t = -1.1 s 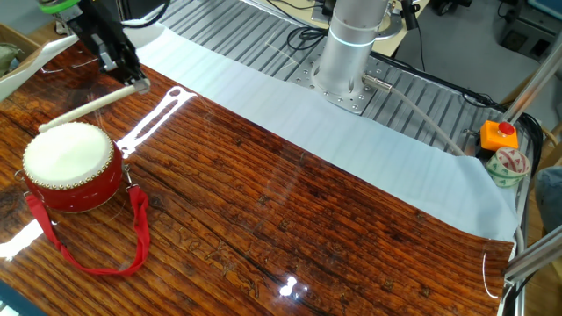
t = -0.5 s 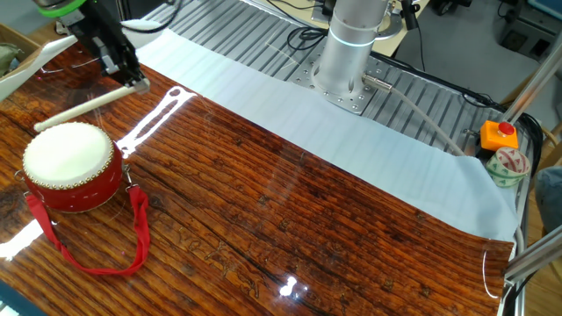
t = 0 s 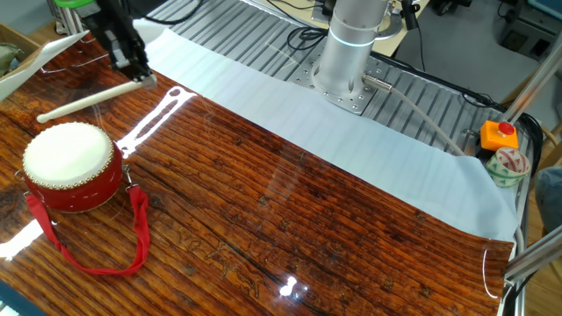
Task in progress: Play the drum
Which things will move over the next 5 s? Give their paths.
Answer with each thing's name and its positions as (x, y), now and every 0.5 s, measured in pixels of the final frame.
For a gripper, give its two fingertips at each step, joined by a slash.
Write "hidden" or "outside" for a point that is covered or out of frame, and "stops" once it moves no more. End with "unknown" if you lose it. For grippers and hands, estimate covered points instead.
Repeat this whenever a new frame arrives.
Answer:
wooden drumstick: (97, 98) (99, 110) (102, 121) (102, 122) (91, 93) (90, 98) (78, 103) (59, 112) (51, 121) (50, 129) (52, 137)
gripper: (151, 85)/(150, 81) (152, 93)/(152, 89) (154, 125)/(154, 121) (161, 113)/(161, 109) (154, 85)/(154, 80) (154, 97)/(154, 92) (146, 102)/(146, 97) (130, 112)/(129, 107) (116, 118)/(116, 113) (115, 125)/(115, 120) (118, 136)/(117, 131)

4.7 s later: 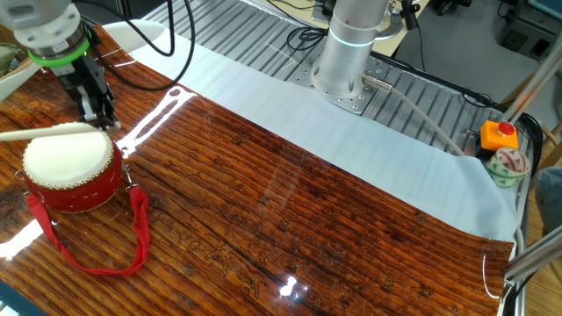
wooden drumstick: (50, 133) (54, 140) (56, 143) (60, 146) (60, 148) (60, 150) (61, 151) (62, 150) stops
gripper: (116, 132)/(116, 127) (120, 141)/(120, 136) (123, 144)/(123, 140) (124, 146)/(124, 141) (121, 148)/(121, 144) (124, 148)/(124, 143) (124, 148)/(124, 143) (123, 148)/(123, 144) (124, 148)/(124, 144) (123, 150)/(123, 143) (129, 148)/(129, 135)

